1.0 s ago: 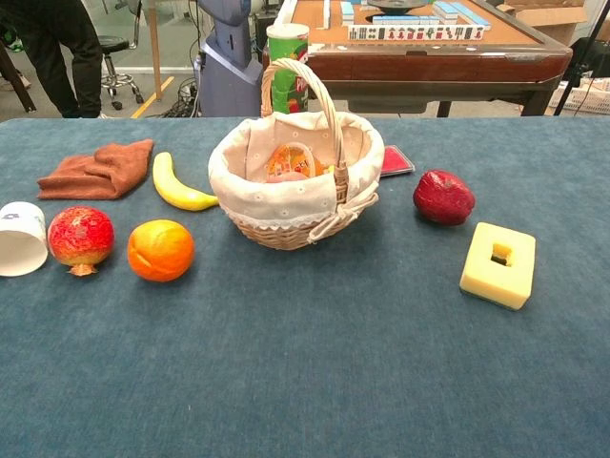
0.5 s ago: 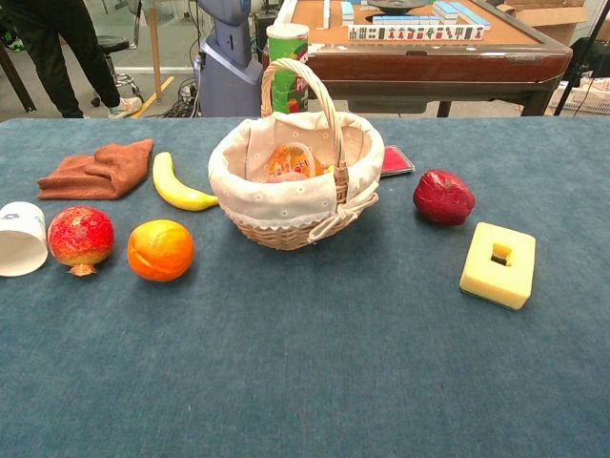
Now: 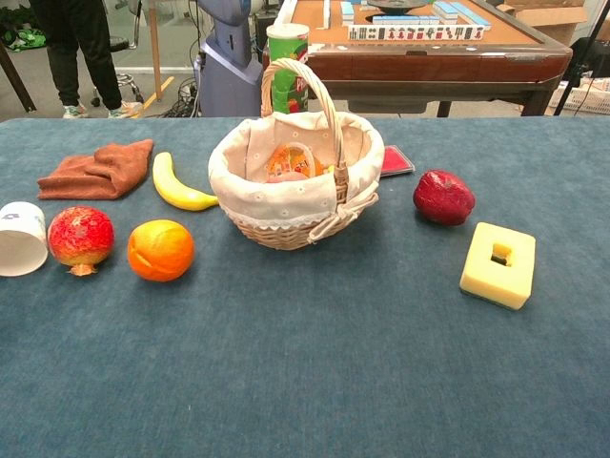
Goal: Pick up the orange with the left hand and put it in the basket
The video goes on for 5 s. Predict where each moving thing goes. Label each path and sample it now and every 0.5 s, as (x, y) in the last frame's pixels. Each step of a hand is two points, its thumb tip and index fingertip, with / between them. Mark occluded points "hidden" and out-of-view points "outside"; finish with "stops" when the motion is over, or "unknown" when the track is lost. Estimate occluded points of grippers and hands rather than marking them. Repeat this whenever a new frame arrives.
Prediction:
orange: (160, 250) (160, 250) (160, 250) (161, 249) (165, 245) (161, 248) (160, 228) (177, 163) (223, 134) (264, 152) (274, 158)
left robot hand: outside (39, 268)/(127, 159) (115, 270)/(194, 182) (143, 274)/(214, 200) (152, 272)/(219, 205) (154, 274)/(216, 211) (158, 260)/(200, 209) (180, 199)/(213, 140) (222, 164)/(256, 82) (218, 167)/(262, 61) (181, 169)/(224, 56)

